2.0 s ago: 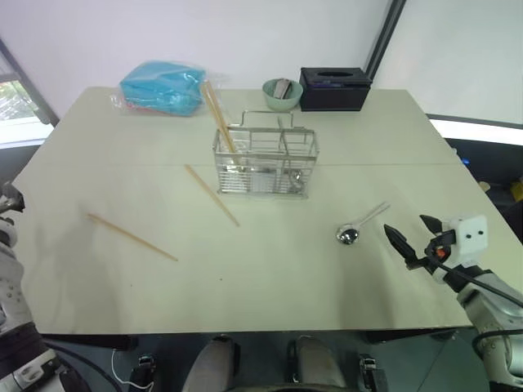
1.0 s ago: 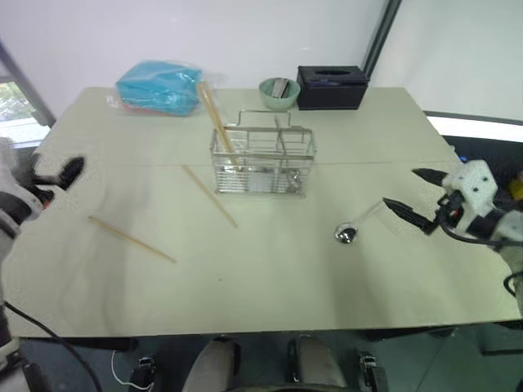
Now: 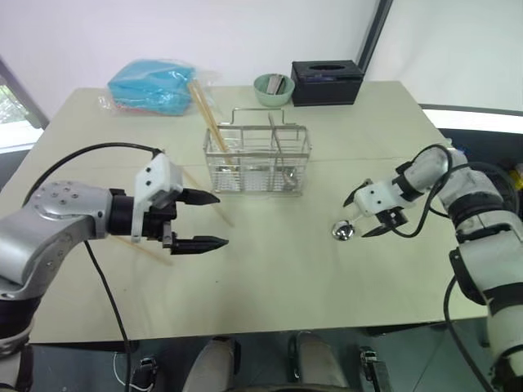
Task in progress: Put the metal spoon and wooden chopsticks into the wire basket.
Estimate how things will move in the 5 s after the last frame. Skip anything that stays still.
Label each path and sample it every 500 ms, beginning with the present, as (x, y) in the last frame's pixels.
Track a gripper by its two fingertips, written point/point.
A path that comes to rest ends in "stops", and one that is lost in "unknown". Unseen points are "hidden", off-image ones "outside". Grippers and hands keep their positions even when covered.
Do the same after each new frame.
metal spoon: (360, 221) (354, 221) (328, 222) (312, 141) (297, 86) (289, 122) (283, 150) stops
wooden chopstick: (132, 238) (132, 238) (132, 238) (132, 238) (132, 238) (132, 238) (132, 238) (132, 238) (132, 238) (136, 229) (117, 191)
left gripper: (221, 201)/(229, 242) (219, 195)/(230, 236) (218, 179)/(230, 218) (207, 163)/(221, 200) (188, 144)/(208, 177) (147, 121)/(178, 142) (79, 100)/(118, 91) (67, 204)/(105, 194) (83, 222)/(110, 203) (100, 212)/(105, 208) (79, 165)/(84, 161)
right gripper: (361, 237)/(343, 207) (346, 226)/(344, 222) (325, 222)/(323, 217) (308, 138)/(310, 130) (296, 64)/(304, 55) (300, 67)/(320, 53) (306, 73)/(330, 47) (287, 167)/(297, 131) (292, 210)/(302, 171) (297, 238)/(308, 196) (299, 220)/(312, 179)

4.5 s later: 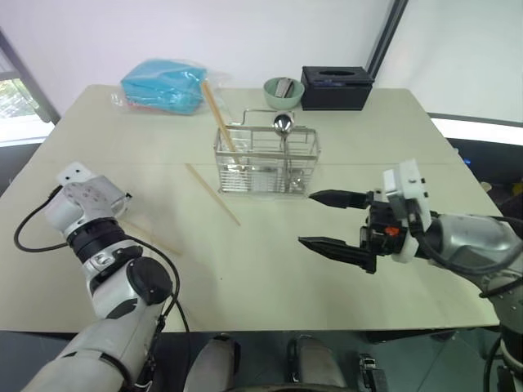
wooden chopstick: (136, 229) (117, 191) (98, 153) (108, 79) (208, 39) (231, 88) (227, 121) stops
wooden chopstick: (212, 195) (212, 195) (212, 195) (212, 195) (212, 195) (212, 195) (212, 195) (212, 195) (212, 195) (212, 195) (164, 182)
left gripper: (100, 212)/(105, 208) (79, 165)/(84, 161) (58, 117)/(63, 115) (70, 29)/(76, 29) (190, 0)/(195, 0) (225, 18)/(243, 18) (206, 68)/(242, 66) (163, 128)/(197, 120) (172, 180)/(196, 168) (189, 173)/(195, 170) (153, 154)/(158, 152)
right gripper: (297, 238)/(308, 196) (299, 220)/(312, 179) (300, 201)/(317, 162) (305, 179)/(327, 143) (312, 177)/(337, 145) (311, 179)/(338, 149) (310, 182)/(335, 151) (303, 195)/(325, 162) (302, 204)/(323, 170) stops

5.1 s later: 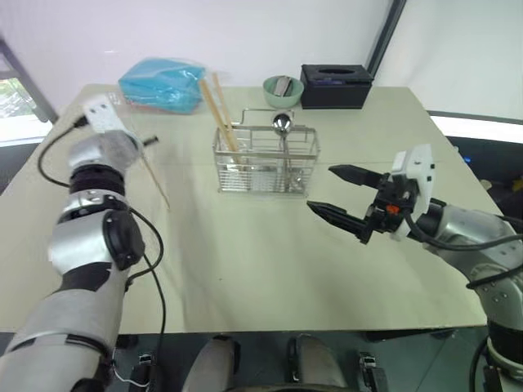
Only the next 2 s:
wooden chopstick: (148, 167) (181, 144) (213, 121) (240, 105) (244, 118)
left gripper: (131, 139)/(136, 137) (165, 97)/(176, 96) (200, 55)/(216, 56) (221, 21)/(245, 22) (187, 17)/(231, 17)
right gripper: (306, 202)/(328, 168) (307, 197)/(329, 164) (308, 192)/(331, 161) (308, 188)/(333, 157) (310, 184)/(333, 153)

